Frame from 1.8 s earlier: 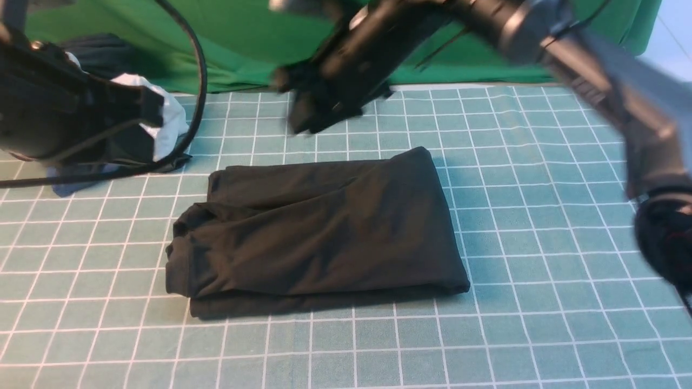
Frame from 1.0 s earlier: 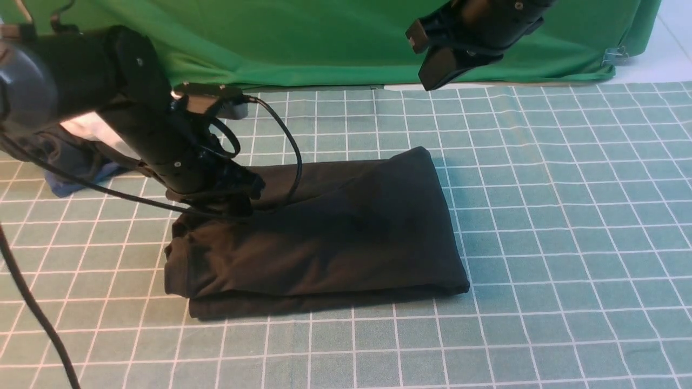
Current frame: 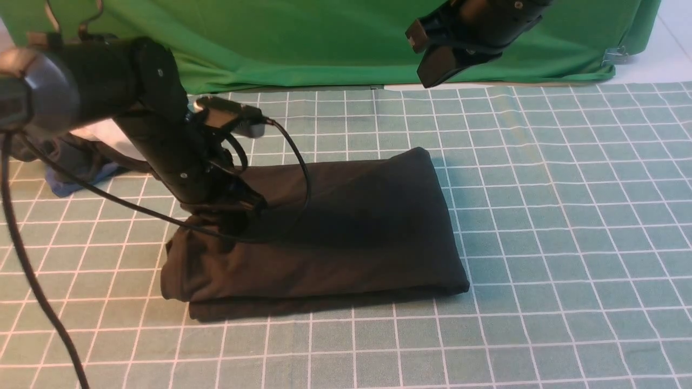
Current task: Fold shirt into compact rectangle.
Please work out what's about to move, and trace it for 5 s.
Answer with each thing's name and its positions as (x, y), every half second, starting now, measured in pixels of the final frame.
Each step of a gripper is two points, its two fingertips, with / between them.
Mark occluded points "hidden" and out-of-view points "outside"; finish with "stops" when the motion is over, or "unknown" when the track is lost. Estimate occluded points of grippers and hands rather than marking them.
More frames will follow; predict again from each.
dark folded shirt: (320, 236) (317, 234) (317, 234) (317, 234) (319, 235) (319, 236) (319, 236) (326, 235) (383, 219) (396, 215) (396, 215)
robot's left gripper: (236, 226)/(236, 226) (228, 204)/(229, 205) (197, 168)/(225, 178) (253, 231)/(253, 231) (249, 263)/(249, 263) (234, 224)/(235, 224) (151, 232)/(152, 232) (98, 262)/(99, 263) (94, 256)/(96, 256) (66, 278)/(67, 279) (61, 237)/(62, 238)
robot's right gripper: (425, 77)/(427, 77) (421, 80)/(423, 79) (444, 95)/(446, 94) (434, 195)/(436, 195) (451, 269)/(452, 268) (449, 182)/(452, 181) (412, 185)/(447, 175) (424, 184)/(429, 183) (492, 177)/(504, 174) (560, 43)/(562, 43) outside

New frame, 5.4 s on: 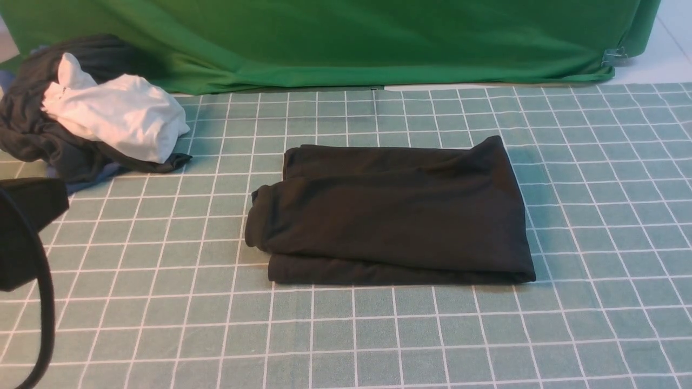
robot's left gripper: (55, 193)/(56, 194) (53, 186)/(54, 186) (50, 179)/(52, 179) outside (38, 325)/(39, 325) stops

